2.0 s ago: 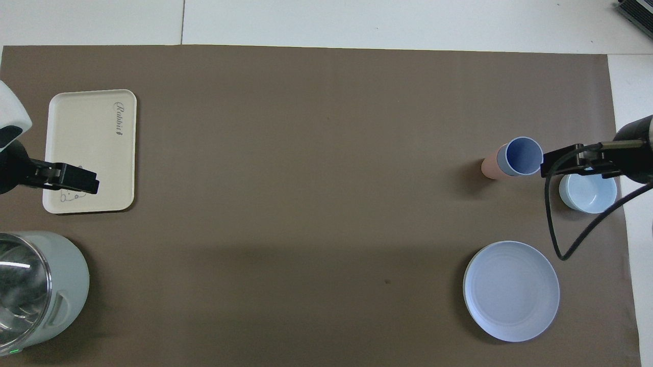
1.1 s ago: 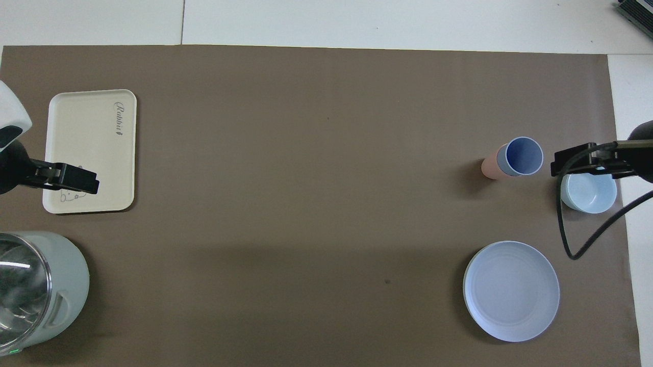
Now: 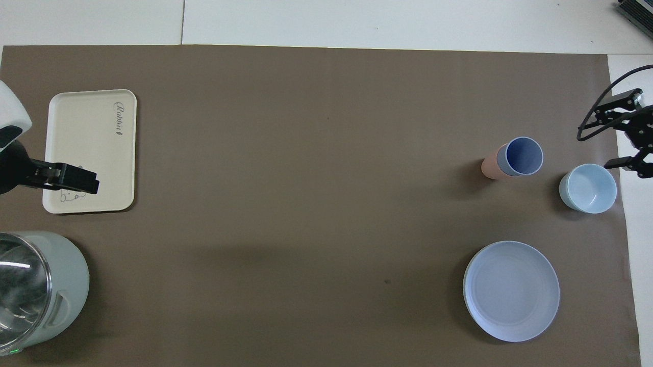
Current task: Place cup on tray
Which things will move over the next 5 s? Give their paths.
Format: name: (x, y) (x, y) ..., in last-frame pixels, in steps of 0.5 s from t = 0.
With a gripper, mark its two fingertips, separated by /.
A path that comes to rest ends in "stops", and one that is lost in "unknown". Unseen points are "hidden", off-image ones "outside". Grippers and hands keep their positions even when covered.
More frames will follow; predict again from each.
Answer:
blue cup: (513, 159) (513, 159) (513, 159) (513, 159) (513, 159) (511, 162) (499, 162) (458, 153) (407, 150) (356, 153) (338, 154)
pink cup: (506, 162) (506, 162) (506, 162) (506, 162) (506, 162) (503, 165) (491, 165) (454, 156) (406, 154) (358, 157) (341, 158)
robot's left gripper: (92, 186)/(35, 181) (92, 186)/(35, 181) (92, 186)/(35, 181) (92, 186)/(35, 181) (92, 186)/(35, 181) (92, 186)/(35, 181) (92, 186)/(35, 181) (92, 186)/(35, 181) (97, 184)/(41, 181) (222, 149)/(177, 174) (289, 141)/(251, 175)
robot's right gripper: (606, 162)/(582, 127) (573, 161)/(558, 126) (546, 165)/(532, 134) (529, 169)/(516, 139) (512, 176)/(502, 146) (499, 183)/(490, 154) (490, 183)/(479, 155) (448, 180)/(438, 149) (403, 183)/(394, 150) (358, 182)/(353, 146) (343, 183)/(340, 147)

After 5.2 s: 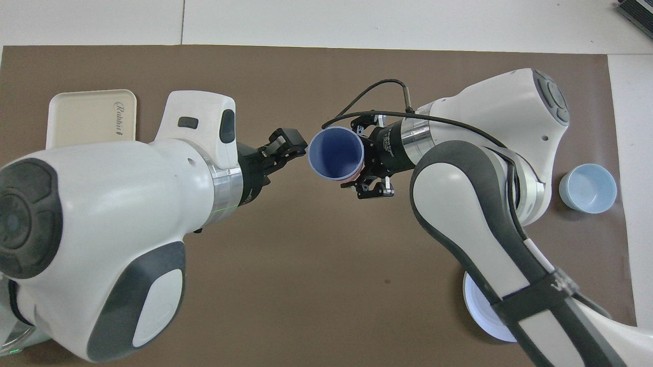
blue cup: (336, 154) (338, 152) (335, 145) (317, 134) (249, 113) (140, 117) (79, 133) (76, 142) stops
pink cup: (339, 158) (341, 156) (343, 153) (351, 149) (388, 138) (445, 139) (485, 150) (501, 157) (509, 158) (514, 156) (514, 154)
robot's left gripper: (298, 147)/(265, 175) (326, 151)/(295, 175) (320, 156)/(318, 159) (305, 147)/(302, 149) (232, 124)/(230, 126) (103, 124)/(102, 125) (54, 133)/(52, 134) (66, 143)/(58, 146) (84, 131)/(44, 133) (121, 127)/(73, 123) (160, 142)/(110, 143)
robot's right gripper: (344, 183)/(340, 147) (343, 181)/(341, 145) (346, 176)/(344, 140) (348, 175)/(346, 139) (385, 163)/(386, 128) (440, 158)/(443, 127) (475, 173)/(474, 144) (494, 177)/(493, 149) (497, 174)/(497, 146) (505, 176)/(507, 142) (528, 176)/(528, 141)

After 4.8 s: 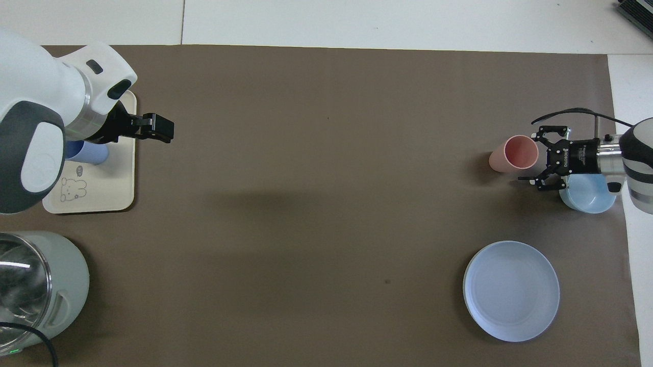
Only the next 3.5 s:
robot's left gripper: (166, 137)/(117, 137) (127, 160)/(73, 160) (101, 175)/(45, 172) (86, 178)/(30, 173) (78, 180)/(21, 176) (82, 179)/(26, 174) (78, 179)/(21, 174) (77, 180)/(20, 175)
robot's right gripper: (519, 176)/(520, 142) (559, 174)/(546, 140) (579, 172)/(545, 146) (536, 177)/(489, 169) (561, 162)/(508, 156) (600, 155)/(543, 146) (597, 164)/(540, 158) (592, 167)/(536, 163)

